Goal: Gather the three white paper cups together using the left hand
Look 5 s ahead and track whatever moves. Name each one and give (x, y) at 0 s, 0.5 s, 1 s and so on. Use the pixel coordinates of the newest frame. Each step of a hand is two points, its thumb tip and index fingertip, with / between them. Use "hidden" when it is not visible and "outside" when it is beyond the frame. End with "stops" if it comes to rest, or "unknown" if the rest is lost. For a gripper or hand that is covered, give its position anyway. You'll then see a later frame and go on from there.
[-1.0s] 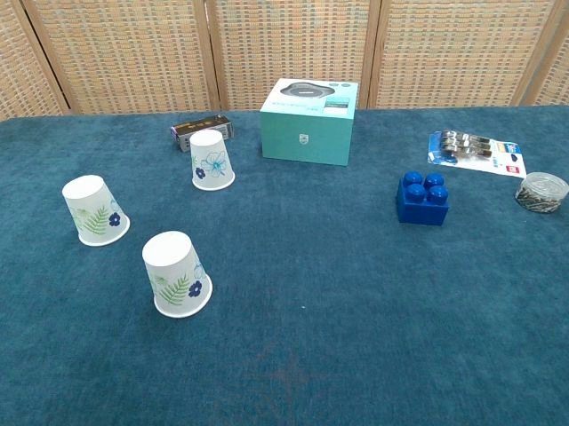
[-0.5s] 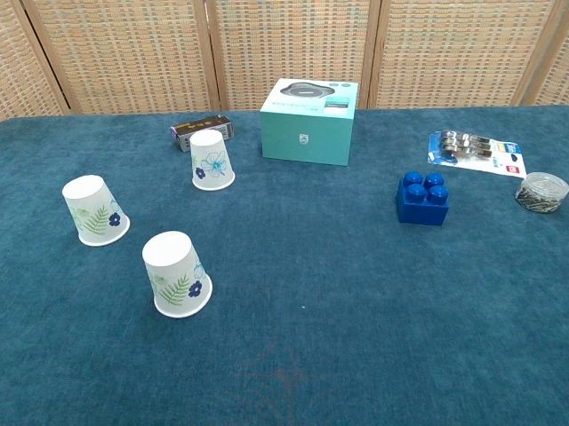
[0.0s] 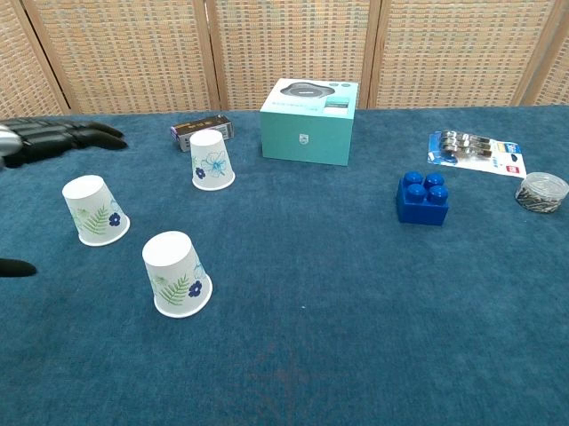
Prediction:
white paper cup with fern print: (177, 274) (177, 274) (177, 274) (172, 280) (169, 222) (149, 205) (136, 202) (136, 208) stops
silver and black robot hand: (36, 270)/(126, 146) (143, 290)/(226, 186) (139, 290)/(192, 233) (149, 284)/(175, 242) (148, 225)/(167, 184) (134, 205)/(146, 170) (122, 201)/(133, 168) (116, 200)/(153, 126) (142, 154)/(172, 69) (180, 157)/(201, 101) (197, 166)/(211, 124)

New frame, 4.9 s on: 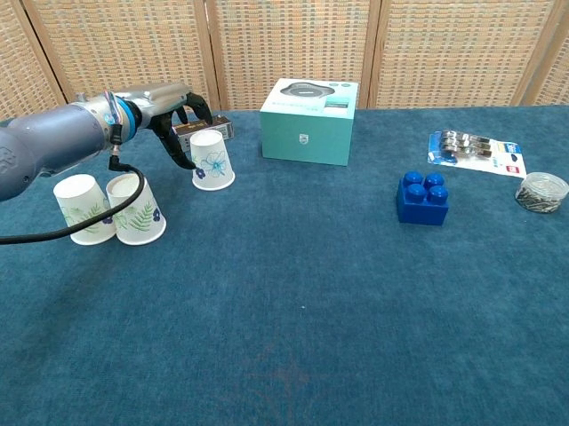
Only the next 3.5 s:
white paper cup with blue flower print: (212, 160) (210, 156) (207, 134) (177, 100) (122, 132) (91, 155) (93, 161) (93, 162)
silver and black robot hand: (195, 167)/(211, 123) (206, 163)/(214, 128) (206, 140)/(212, 108) (168, 104)/(179, 68) (112, 136)/(126, 103) (81, 159)/(97, 128) (86, 163)/(111, 116) (85, 161)/(124, 89)

